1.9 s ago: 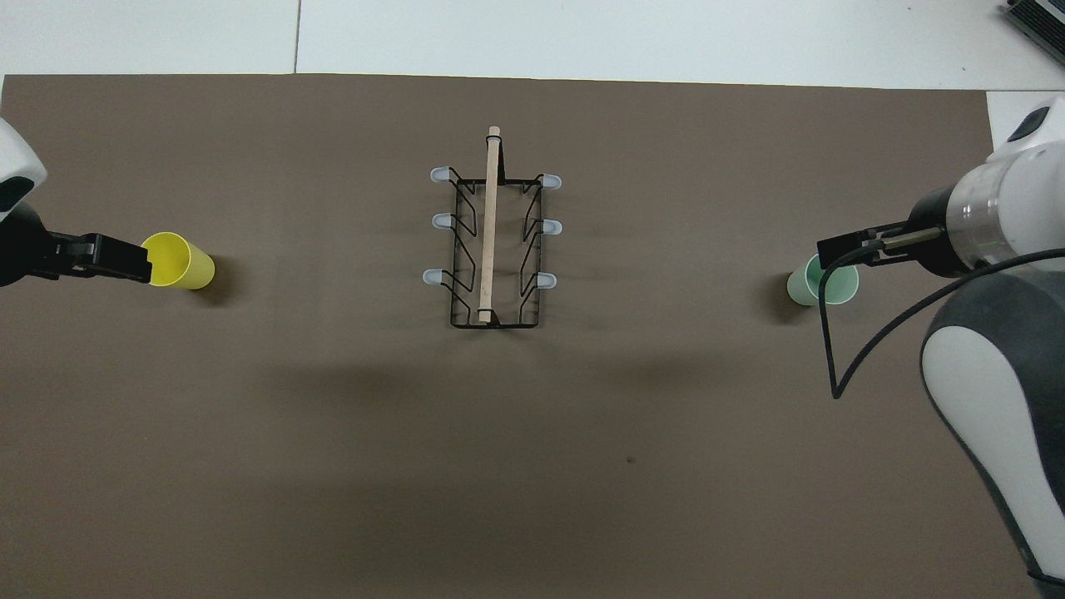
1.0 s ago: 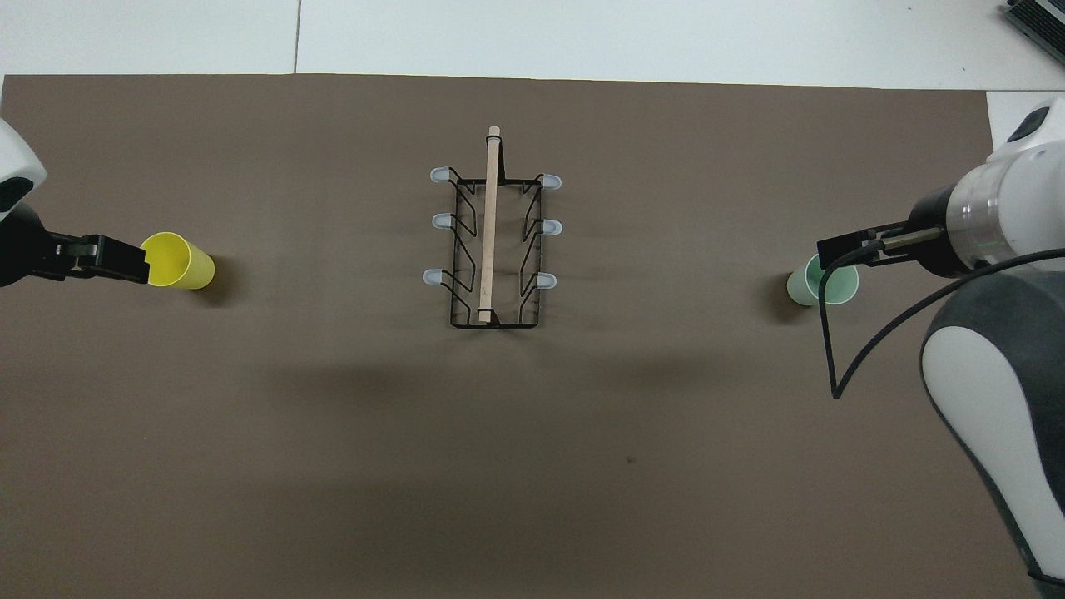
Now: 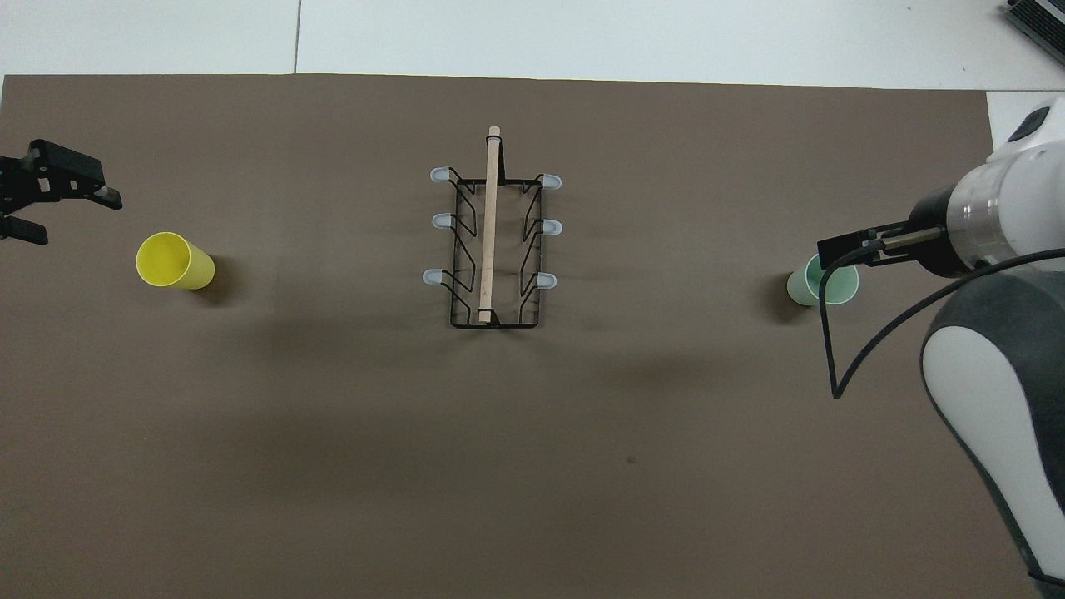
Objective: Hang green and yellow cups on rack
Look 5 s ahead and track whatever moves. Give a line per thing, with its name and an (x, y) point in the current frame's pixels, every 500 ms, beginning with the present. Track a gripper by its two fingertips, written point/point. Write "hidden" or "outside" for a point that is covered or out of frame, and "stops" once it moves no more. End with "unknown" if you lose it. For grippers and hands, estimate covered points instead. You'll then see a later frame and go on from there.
yellow cup: (175, 261) (175, 261) (175, 261) (175, 261) (175, 261) (175, 261) (177, 258) (181, 255) (184, 247) (156, 231) (143, 220)
robot's left gripper: (110, 201)/(39, 234) (103, 166)/(59, 226) (95, 166)/(75, 229) (94, 169)/(93, 230) (102, 219)/(112, 276) (129, 242)/(149, 294) (151, 243)/(182, 286) (174, 237)/(206, 278) (193, 234)/(220, 273) (171, 216)/(193, 253) (135, 196)/(149, 241)
robot's right gripper: (910, 244)/(828, 256) (912, 244)/(829, 256) (915, 248)/(833, 266) (895, 269)/(821, 298) (856, 264)/(790, 301) (834, 249)/(786, 298) (838, 242)/(805, 300) (785, 241)/(770, 300) (777, 241)/(771, 299) (789, 250)/(796, 306) (802, 255)/(815, 310)

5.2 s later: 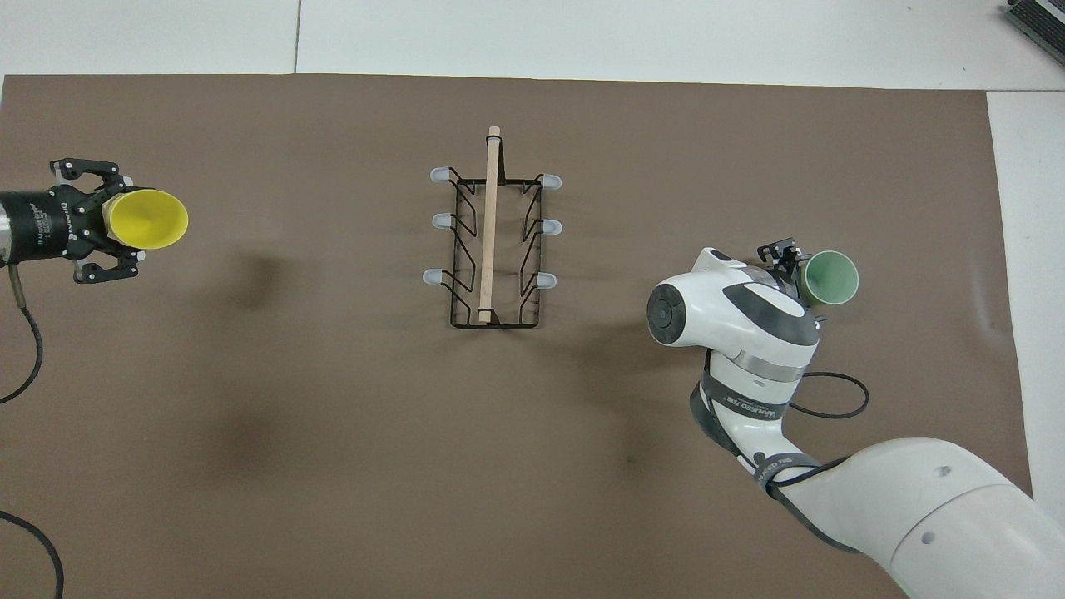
yellow cup: (145, 218) (221, 226) (302, 229) (347, 223) (372, 234) (411, 259) (435, 277) (443, 281) stops
green cup: (824, 280) (842, 286) (851, 290) (847, 282) (808, 280) (785, 281) hidden (611, 228) (562, 235) (537, 247) (533, 256)
robot's left gripper: (146, 190)/(156, 238) (217, 196)/(206, 242) (292, 193)/(269, 236) (348, 184)/(319, 223) (391, 206)/(353, 239) (425, 232)/(388, 264) (449, 234)/(397, 280) (417, 211)/(359, 257) (271, 172)/(197, 205) (135, 190)/(48, 201) (78, 228)/outside
robot's right gripper: (807, 257)/(821, 313) (823, 266)/(840, 320) (835, 274)/(847, 308) (836, 259)/(847, 294) (787, 262)/(791, 301) (737, 255)/(731, 295) (677, 224)/(664, 267) (628, 195)/(609, 238) (546, 194)/(519, 234) (520, 208)/(490, 244) (529, 217)/(499, 251)

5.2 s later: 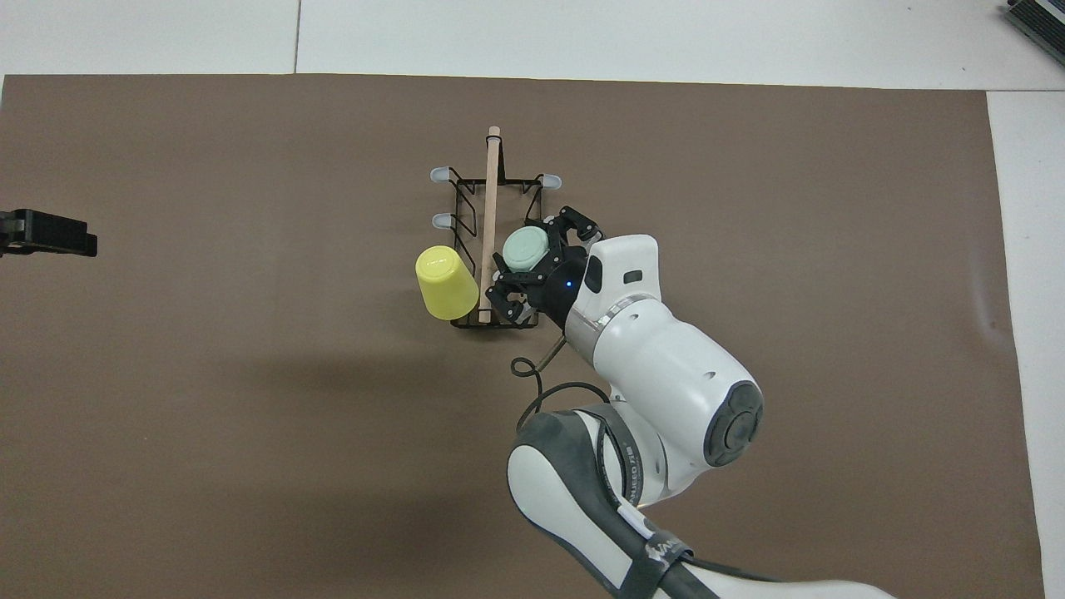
green cup: (532, 258) (516, 263) (540, 230) (586, 212) (619, 199) (601, 215) (557, 239) (533, 266) (534, 290) stops
robot's left gripper: (84, 243)/outside (90, 259)/outside (109, 265)/(18, 257) stops
robot's right gripper: (529, 221)/(499, 254) (507, 230)/(474, 261) (529, 194)/(502, 231) (555, 175)/(533, 212) (611, 149)/(596, 191) (579, 175)/(559, 217) (537, 197)/(514, 236) (514, 228)/(492, 265) (516, 259)/(497, 293) (525, 257)/(500, 300) (534, 235)/(500, 290)

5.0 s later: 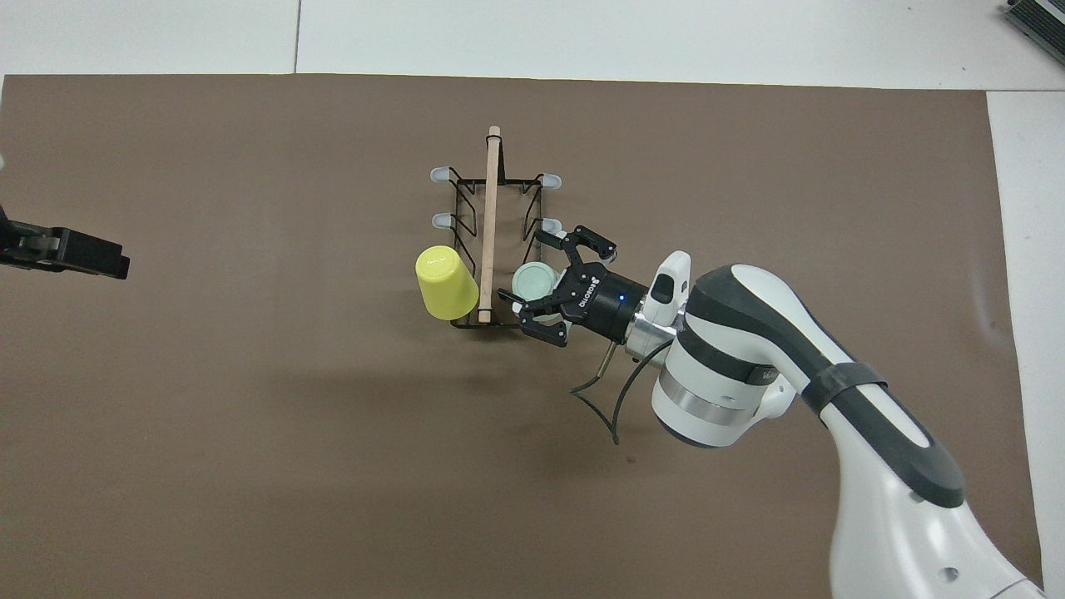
robot's left gripper: (116, 266)/(26, 258) (116, 266)/(26, 258) (116, 266)/(26, 258) (116, 266)/(26, 258) (116, 266)/(26, 258) (116, 266)/(26, 258) (116, 266)/(26, 258) (116, 266)/(26, 258) (123, 266)/(33, 257) (112, 265)/(22, 258) (88, 264)/outside
robot's right gripper: (534, 237)/(501, 291) (533, 224)/(499, 284) (598, 197)/(575, 266) (670, 219)/(657, 286) (785, 227)/(763, 290) (826, 234)/(791, 292) (850, 232)/(812, 287) (862, 222)/(822, 276) stops

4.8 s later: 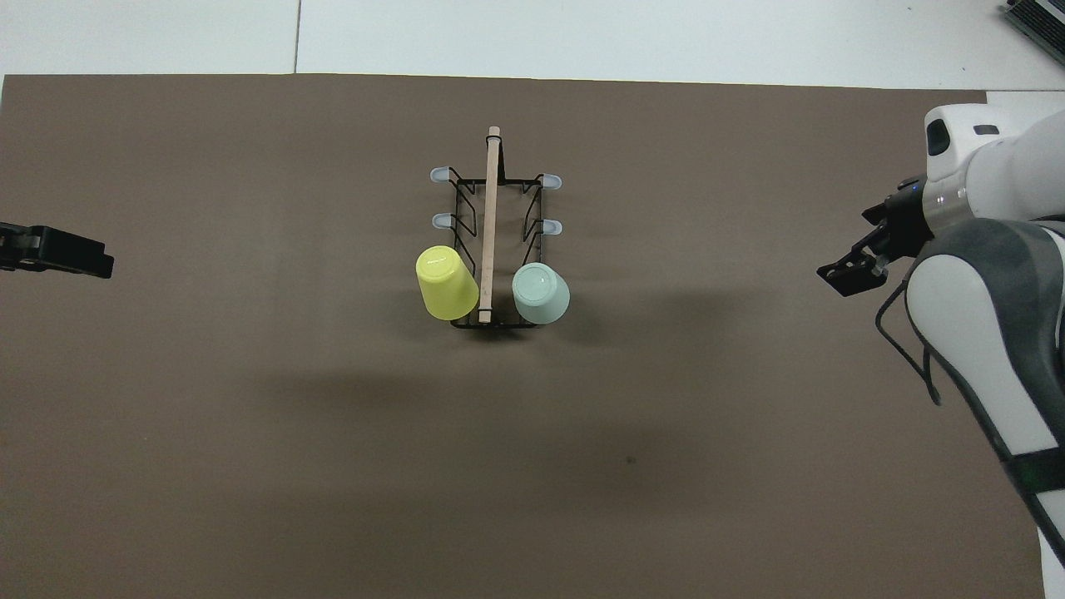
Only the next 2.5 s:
robot's left gripper: (100, 265)/(9, 259) (76, 263)/outside stops
robot's right gripper: (869, 220)/(827, 273) (870, 224)/(810, 262) (861, 236)/(784, 242) (873, 238)/(791, 235) (887, 232)/(805, 237) (887, 232)/(805, 237)

